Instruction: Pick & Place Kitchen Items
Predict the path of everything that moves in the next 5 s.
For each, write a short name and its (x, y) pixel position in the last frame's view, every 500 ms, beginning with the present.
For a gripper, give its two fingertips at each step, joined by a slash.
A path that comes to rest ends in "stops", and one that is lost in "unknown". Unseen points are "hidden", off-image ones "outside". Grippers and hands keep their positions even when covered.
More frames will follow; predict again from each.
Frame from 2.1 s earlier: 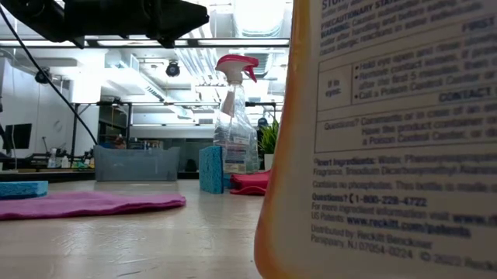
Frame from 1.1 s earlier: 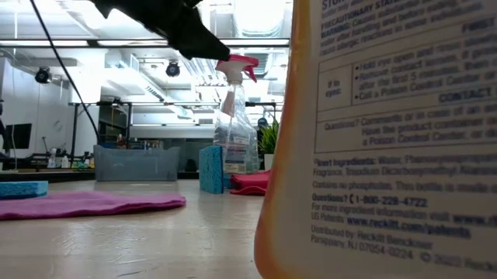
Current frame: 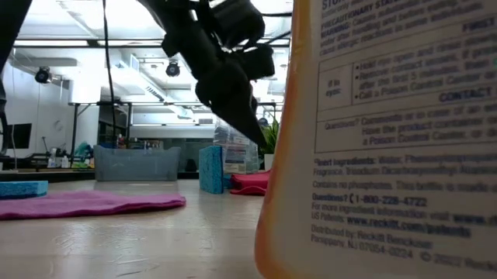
red cloth: (261, 183) (261, 182) (261, 181) (263, 176) (275, 139) (291, 82) (298, 69) (299, 61) (297, 41) (290, 13) hidden
robot's left gripper: (263, 147)/(260, 147) (261, 176)/(256, 179) (261, 178)/(260, 183) (265, 177)/(265, 177) (278, 110)/(278, 110) (295, 61)/(295, 61) (301, 48)/(301, 48) (302, 44)/(302, 44) (307, 27)/(306, 25) outside outside
robot's right gripper: (404, 20)/(390, 25) (403, 19)/(389, 23) (403, 19)/(389, 23) (403, 20)/(389, 24) (408, 17)/(392, 23) (374, 26)/(363, 30) (349, 43)/(341, 45) (332, 58)/(325, 60) (312, 72)/(311, 72) (328, 12)/(327, 12) outside

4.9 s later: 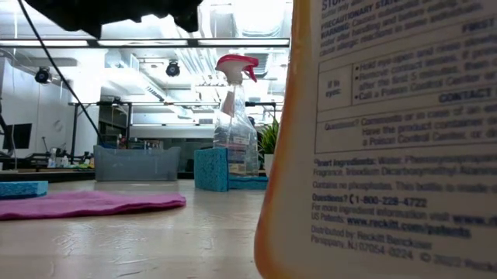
robot's left gripper: outside (221, 6)/outside (221, 13)/(216, 8) (222, 16)/(217, 11) (222, 25)/(218, 21) (222, 27)/(218, 22) (221, 32)/(217, 27) (221, 33)/(217, 28) (221, 32)/(217, 28) (221, 32)/(217, 28) (220, 37)/(216, 32)

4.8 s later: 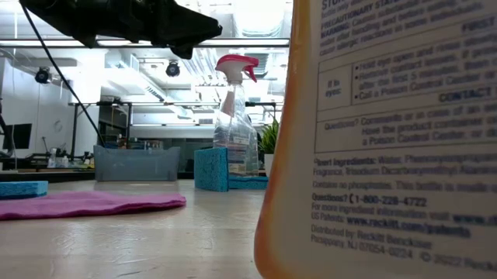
purple-pink cloth: (84, 205) (84, 205) (84, 205) (84, 205) (84, 205) (85, 204) (90, 201) (97, 192) (113, 147) (153, 58) (234, 23)
blue sponge: (19, 190) (19, 190) (19, 190) (19, 190) (19, 190) (19, 190) (19, 189) (23, 189) (35, 189) (47, 192) (47, 192)
robot's left gripper: (221, 32)/(217, 28) (219, 40)/(216, 34) (212, 69)/(210, 64) (189, 84)/(183, 71) (176, 115)/(160, 86) (156, 179)/(140, 177) (151, 200)/(138, 211) (148, 199)/(147, 200) (166, 131)/(166, 131) (188, 24)/(188, 24) outside

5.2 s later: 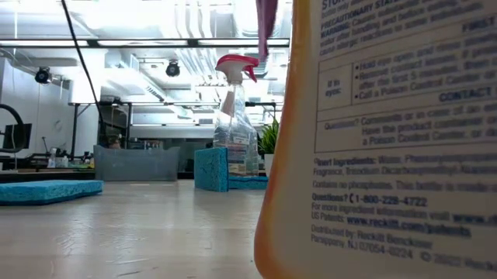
purple-pink cloth: (266, 9) (278, 13) hidden hidden hidden hidden hidden hidden hidden hidden hidden

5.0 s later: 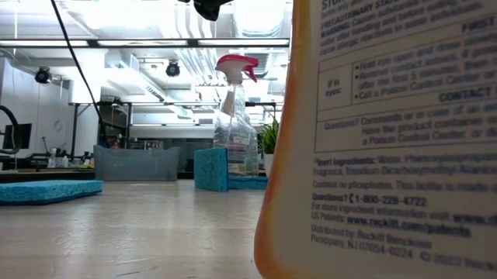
robot's left gripper: outside outside outside outside outside outside outside outside (251, 8)/outside (254, 2)/outside (203, 38)/(198, 27)

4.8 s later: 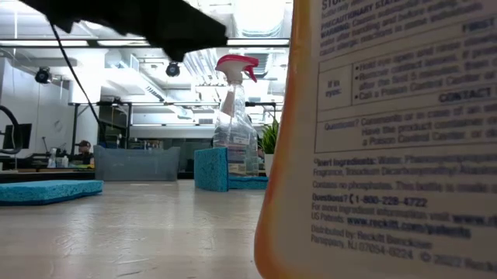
robot's left gripper: (226, 42)/(224, 34) outside (146, 37)/(141, 28) outside outside outside (178, 14)/outside (214, 27)/(221, 21) (233, 57)/(238, 57) (232, 64)/(236, 60) (228, 73)/(232, 69)

